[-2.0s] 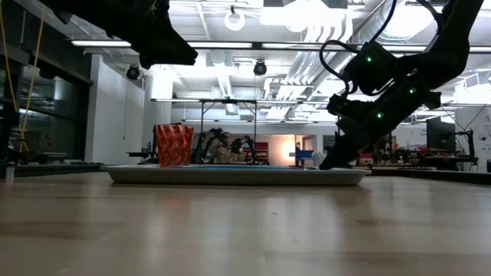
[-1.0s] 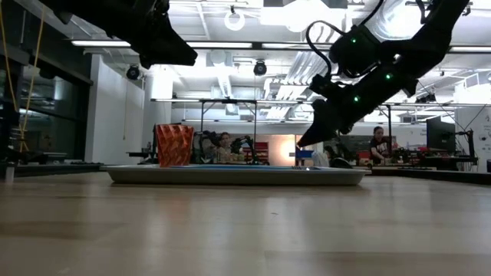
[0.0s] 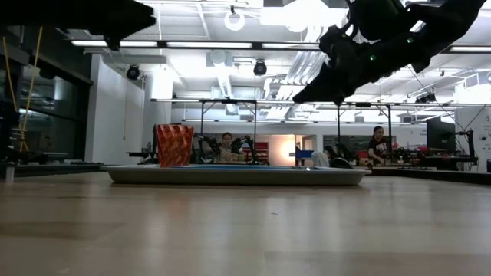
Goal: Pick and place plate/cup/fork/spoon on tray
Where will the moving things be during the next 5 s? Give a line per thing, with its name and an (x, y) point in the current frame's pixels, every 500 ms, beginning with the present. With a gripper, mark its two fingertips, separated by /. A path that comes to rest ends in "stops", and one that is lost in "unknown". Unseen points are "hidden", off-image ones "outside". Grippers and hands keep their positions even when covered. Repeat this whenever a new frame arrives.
robot's left gripper: (157, 21)/(155, 13) (147, 19)/(145, 12) (124, 12)/(120, 3) (123, 11)/(119, 3) (126, 36)/(121, 26) (129, 59)/(129, 58) (130, 63)/(130, 63) stops
robot's right gripper: (294, 102)/(294, 102) (283, 71)/(283, 71) (284, 76)/(284, 76) (284, 77)/(284, 77) (285, 79)/(285, 79) (288, 87)/(288, 87) (344, 84)/(344, 84) (370, 89)/(370, 89) (380, 83)/(380, 83) (380, 90)/(380, 90) (380, 90)/(380, 90)

